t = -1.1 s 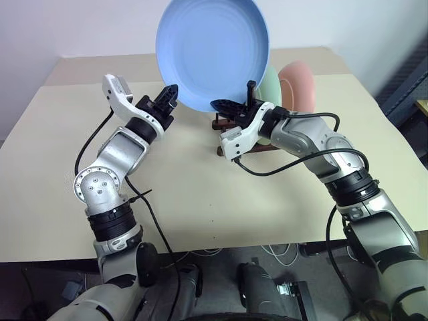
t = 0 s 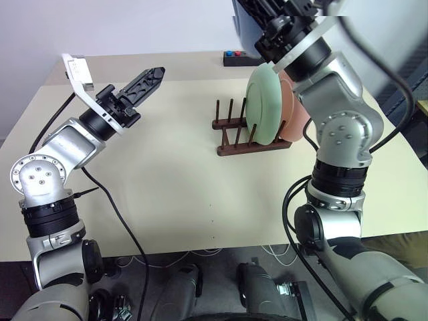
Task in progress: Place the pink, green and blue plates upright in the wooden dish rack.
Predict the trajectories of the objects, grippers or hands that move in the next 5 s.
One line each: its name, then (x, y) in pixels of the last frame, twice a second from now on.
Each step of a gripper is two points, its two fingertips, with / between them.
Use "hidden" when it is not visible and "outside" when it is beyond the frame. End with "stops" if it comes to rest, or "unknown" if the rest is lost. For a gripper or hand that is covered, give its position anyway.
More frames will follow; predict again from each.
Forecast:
blue plate: (256, 7) (242, 62) (236, 92) (233, 103) (231, 106) stops
green plate: (263, 104) (261, 103) (262, 102) (265, 102) (270, 102) (274, 102) (276, 103) (277, 103) (274, 103) (266, 103) (264, 103)
left gripper: (165, 69)/(153, 69) (178, 105)/(159, 96) (179, 126)/(159, 103) (179, 129)/(159, 105) (179, 131)/(160, 106) (185, 144)/(170, 117) (194, 155)/(182, 126) (199, 158)/(188, 127) (200, 159)/(188, 128) (200, 159)/(187, 128) (197, 158)/(185, 128)
right gripper: outside (247, 33)/(250, 38) (238, 69)/(241, 73) (229, 77)/(232, 82) (225, 61)/(228, 70) (255, 63)/(258, 72) (280, 103)/(283, 109) (288, 133)/(289, 137) (290, 123)/(288, 127) (290, 98)/(290, 103) (311, 60)/(313, 68)

